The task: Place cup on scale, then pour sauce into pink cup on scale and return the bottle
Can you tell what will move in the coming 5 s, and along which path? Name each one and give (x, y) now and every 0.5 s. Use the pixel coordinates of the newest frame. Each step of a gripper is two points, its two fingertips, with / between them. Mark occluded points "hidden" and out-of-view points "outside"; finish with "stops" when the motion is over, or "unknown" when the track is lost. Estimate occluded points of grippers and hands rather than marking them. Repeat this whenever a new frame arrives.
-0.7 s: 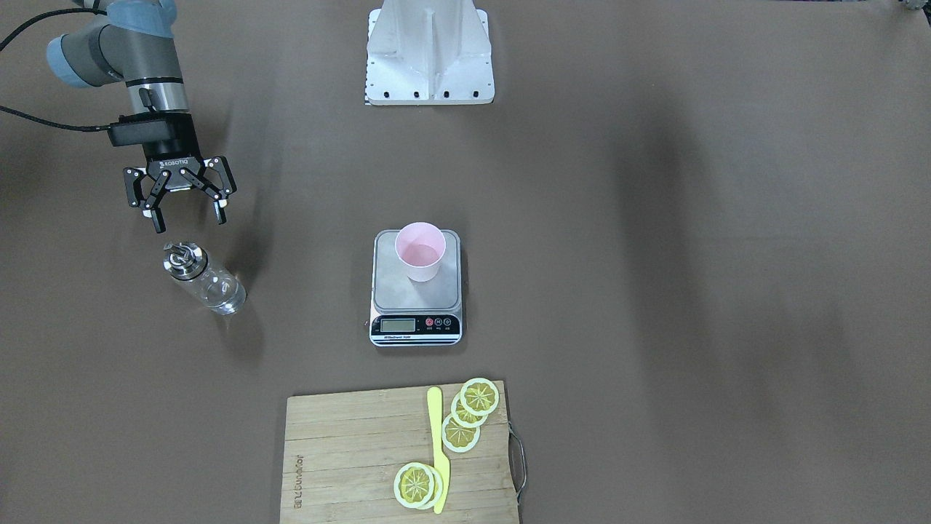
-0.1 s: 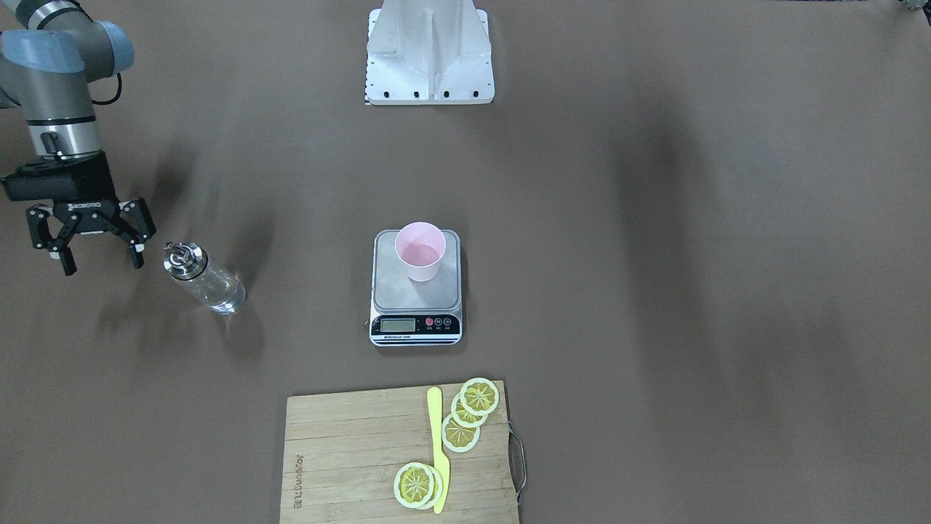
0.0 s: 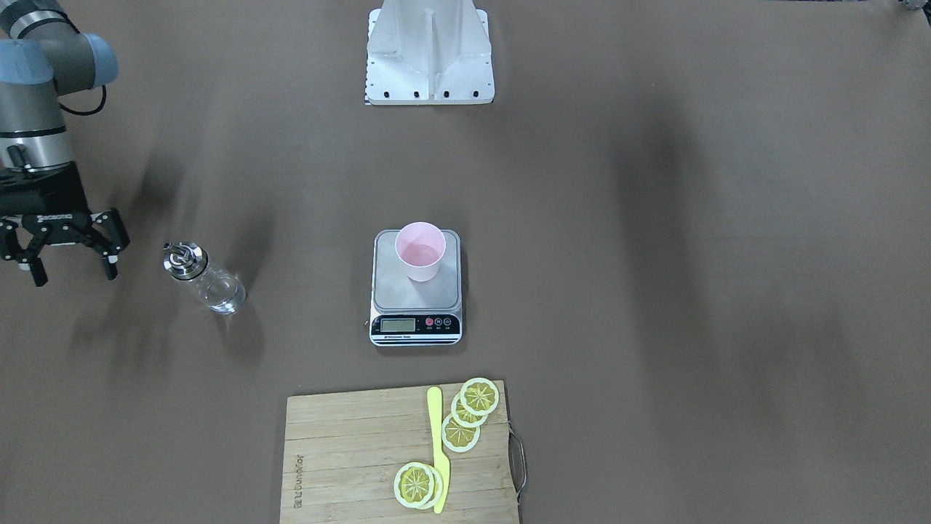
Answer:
robot's right gripper: (107, 280)/(41, 285) outside outside outside outside outside outside outside stops

